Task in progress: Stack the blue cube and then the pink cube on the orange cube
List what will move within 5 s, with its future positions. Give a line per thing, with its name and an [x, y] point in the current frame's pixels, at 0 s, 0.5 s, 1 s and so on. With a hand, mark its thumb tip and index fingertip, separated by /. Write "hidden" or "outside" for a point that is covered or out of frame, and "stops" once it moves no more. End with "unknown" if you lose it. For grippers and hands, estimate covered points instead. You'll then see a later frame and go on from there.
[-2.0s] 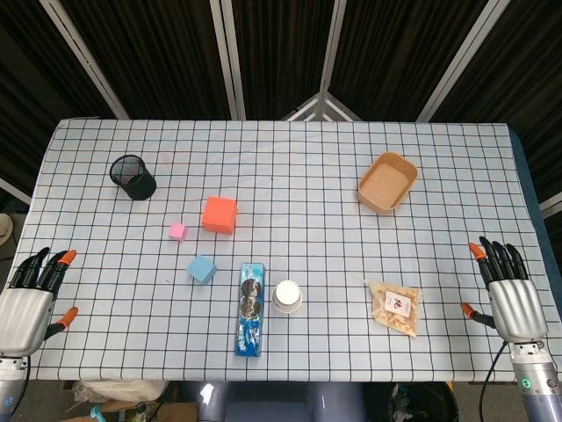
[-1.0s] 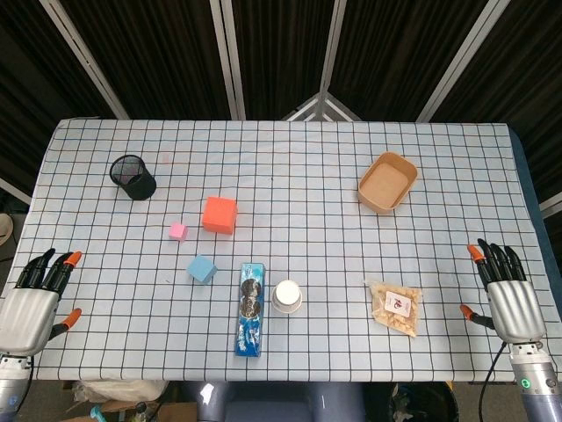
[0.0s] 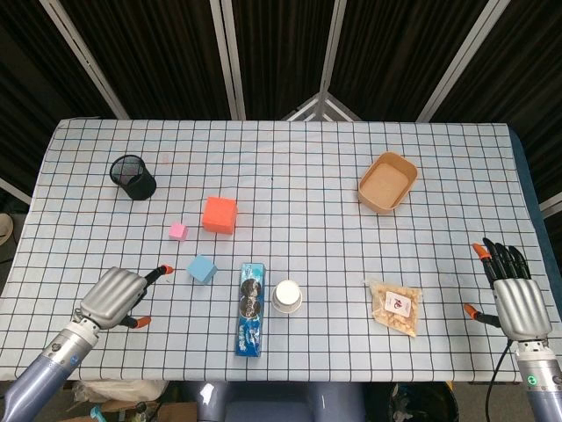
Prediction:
blue cube: [202, 269] [202, 269] [202, 269] [202, 269] [202, 269] [202, 269] [203, 270] [203, 271] [200, 262] [194, 229] [192, 201]
left robot hand: [148, 319]/[172, 270] [169, 289]/[184, 243] [182, 281]/[197, 241] [188, 284]/[204, 247] [190, 284]/[207, 250] [192, 283]/[208, 251] [195, 282]/[210, 254] [195, 281]/[208, 257] [192, 273]/[205, 247] [189, 242]/[193, 212] [190, 214]/[190, 186]

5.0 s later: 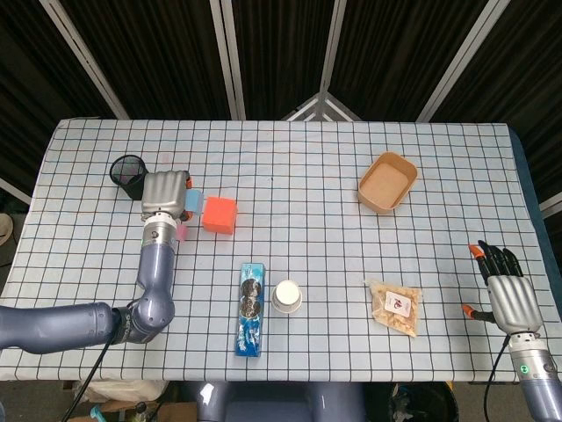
blue cube: [192, 201] [205, 201] [202, 204] [209, 206] [210, 205] stops
left robot hand: [190, 214]/[190, 186] [201, 213]/[203, 185] [203, 216]/[201, 189] [210, 218]/[208, 191] [211, 217]/[210, 190] [214, 219]/[213, 191] [217, 220]/[215, 191] [217, 220]/[215, 192] [215, 220]/[213, 193] [217, 220]/[215, 185] [215, 220]/[215, 177]

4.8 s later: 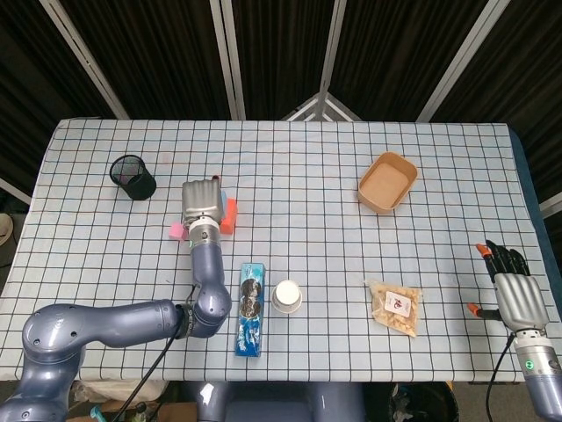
left robot hand: [217, 221]/[217, 179] [212, 220]/[212, 172] [171, 217]/[174, 179] [159, 231]/[163, 201] [166, 240]/[171, 215] [171, 242]/[174, 218] [172, 242]/[175, 219] [176, 242]/[179, 220] stops

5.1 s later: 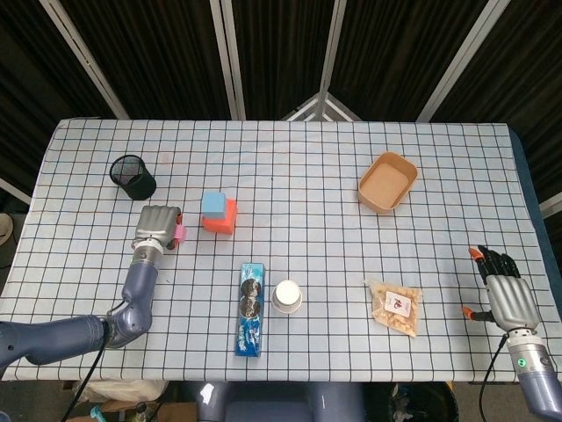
pink cube: [177, 233] [177, 234] [178, 229] [187, 212] [200, 203] [205, 198] [203, 197] [204, 197] [207, 197] stops
left robot hand: [177, 241]/[179, 222] [175, 242]/[178, 224] [176, 237]/[178, 219] [185, 222]/[187, 201] [200, 213]/[200, 191] [208, 209]/[207, 186] [205, 207]/[205, 185] [208, 207]/[206, 185] [210, 208]/[208, 186] stops

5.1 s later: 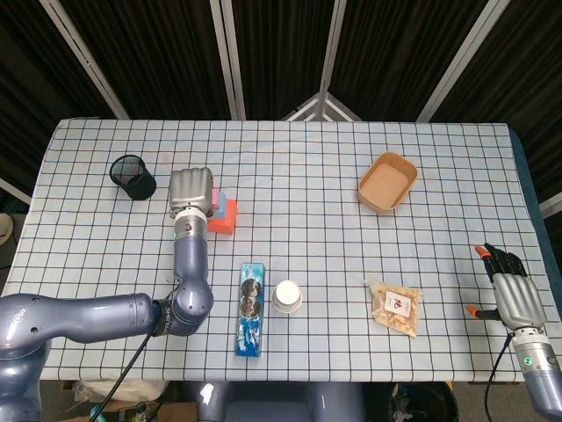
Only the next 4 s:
left robot hand: [212, 209]/[211, 186] [210, 210]/[208, 187] [210, 211]/[208, 188] [211, 211]/[209, 187] [212, 212]/[211, 184] [209, 211]/[208, 181] [190, 200]/[190, 166] [148, 218]/[149, 179] [117, 242]/[116, 196]

